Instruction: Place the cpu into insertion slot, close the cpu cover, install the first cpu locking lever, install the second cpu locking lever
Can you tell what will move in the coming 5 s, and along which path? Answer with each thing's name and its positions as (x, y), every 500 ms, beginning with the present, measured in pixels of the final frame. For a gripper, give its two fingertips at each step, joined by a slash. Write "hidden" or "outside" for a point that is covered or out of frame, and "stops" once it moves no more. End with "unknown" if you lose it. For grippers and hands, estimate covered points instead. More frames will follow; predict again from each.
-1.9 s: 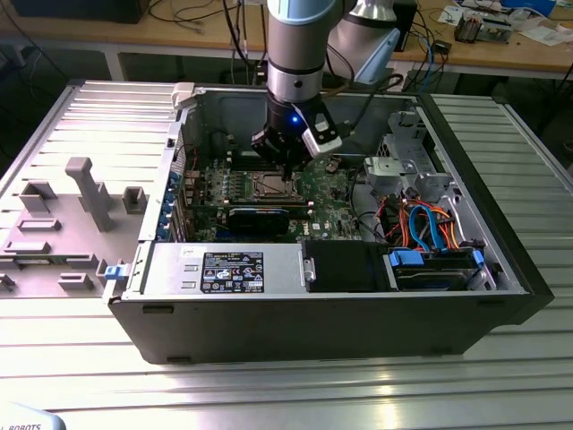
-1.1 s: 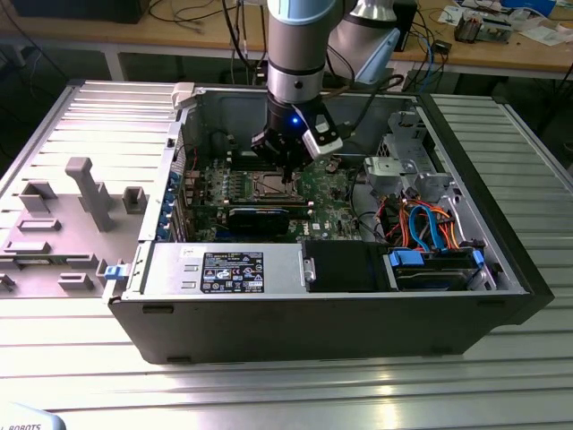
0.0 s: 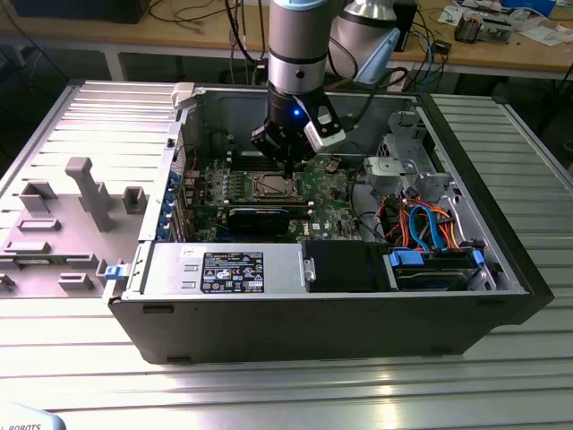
gripper: (288, 176)/(288, 176) (288, 179)/(288, 179) (289, 179)/(288, 179) (289, 179)/(288, 179) (289, 179)/(288, 179) (285, 179)/(284, 179) (284, 179)/(284, 179) (284, 180)/(284, 180) (282, 180)/(282, 180) (279, 182)/(279, 182) (279, 184)/(279, 184)

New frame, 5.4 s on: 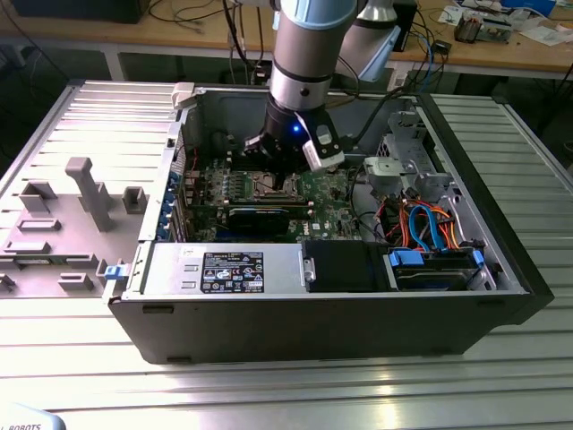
metal cpu locking lever: (284, 191) (281, 192) (278, 193) (277, 194) (276, 195) (274, 196) stops
gripper: (279, 186)/(278, 186) (273, 188)/(273, 188) (268, 189)/(268, 189) (265, 191)/(265, 191) (264, 192)/(264, 192) (263, 193)/(263, 193) (261, 194)/(261, 194) (260, 195)/(259, 195) stops

